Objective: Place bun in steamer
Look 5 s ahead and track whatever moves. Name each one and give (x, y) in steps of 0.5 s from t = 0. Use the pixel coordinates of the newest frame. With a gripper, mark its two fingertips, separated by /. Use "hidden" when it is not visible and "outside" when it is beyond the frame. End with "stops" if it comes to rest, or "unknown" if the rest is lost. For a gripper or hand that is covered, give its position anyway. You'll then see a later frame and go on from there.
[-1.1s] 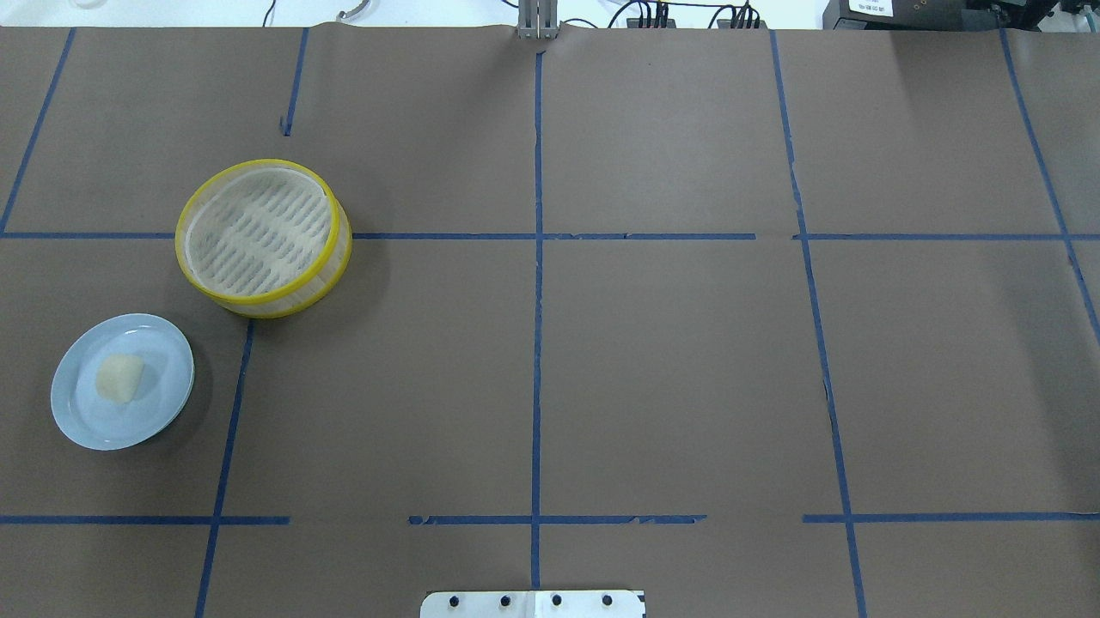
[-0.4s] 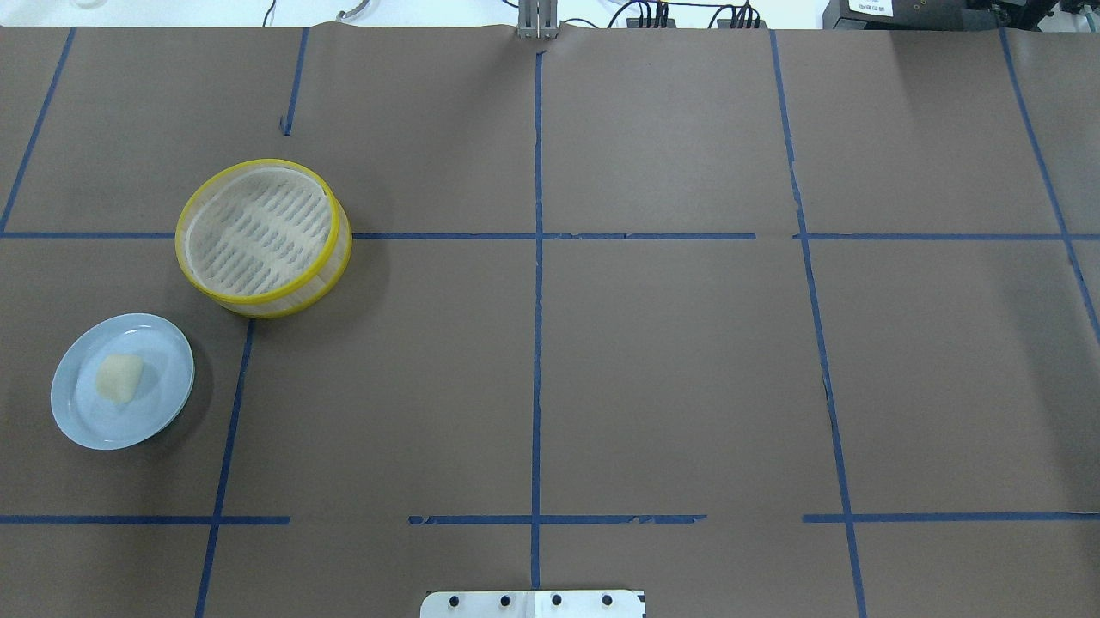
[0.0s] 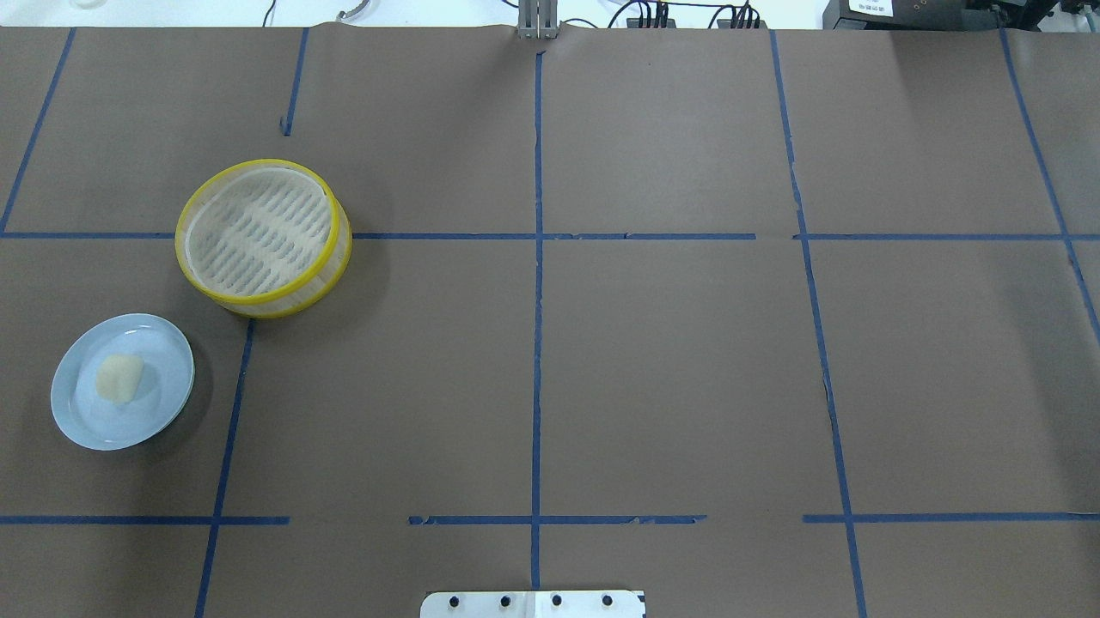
white bun: (119, 378) (119, 378) (119, 378) (119, 378) (119, 378) (119, 378) (119, 378) (123, 375) (138, 330) (172, 244) (217, 232)
robot's left gripper: outside outside outside/(37, 324) (49, 362)/(110, 359) (80, 383)/(142, 382) (90, 383)/(148, 385) (105, 380)/(142, 382) (115, 377)/(140, 378) (125, 338)/(145, 339) (172, 233)/(195, 232) (226, 205)/(249, 204)

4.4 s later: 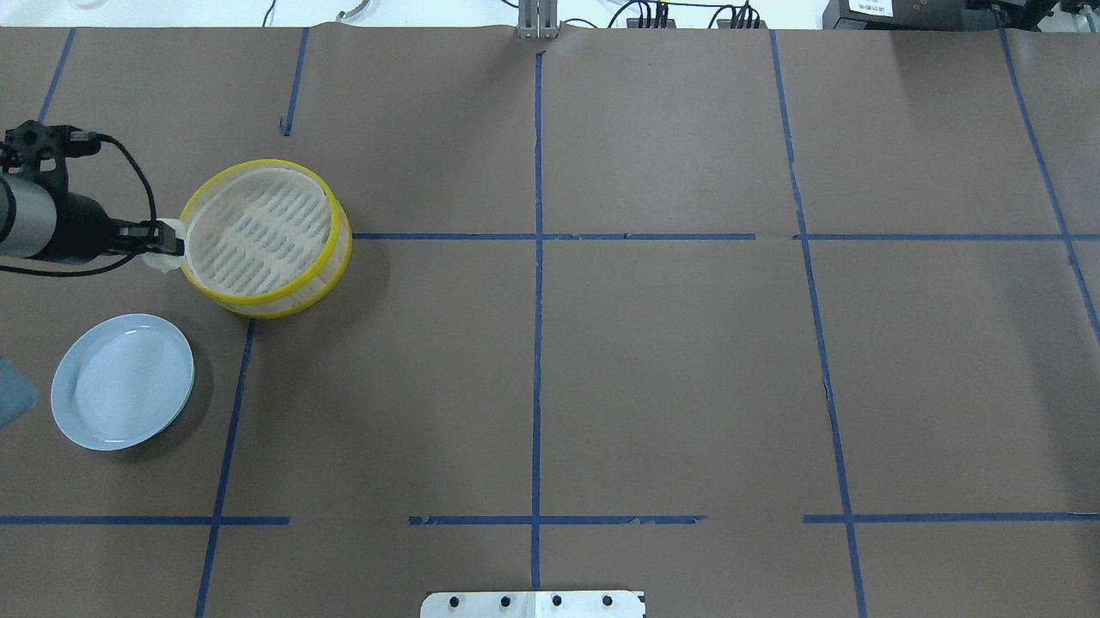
white bun: (165, 245) (210, 234) (253, 224) (256, 233) stops
robot's left gripper: (160, 248)/(183, 247) (222, 202)/(245, 200) (243, 231)/(268, 229) (247, 240)/(274, 238) (249, 243)/(276, 241) (243, 247)/(280, 244) (226, 229)/(275, 225) (72, 145)/(136, 147) outside outside outside

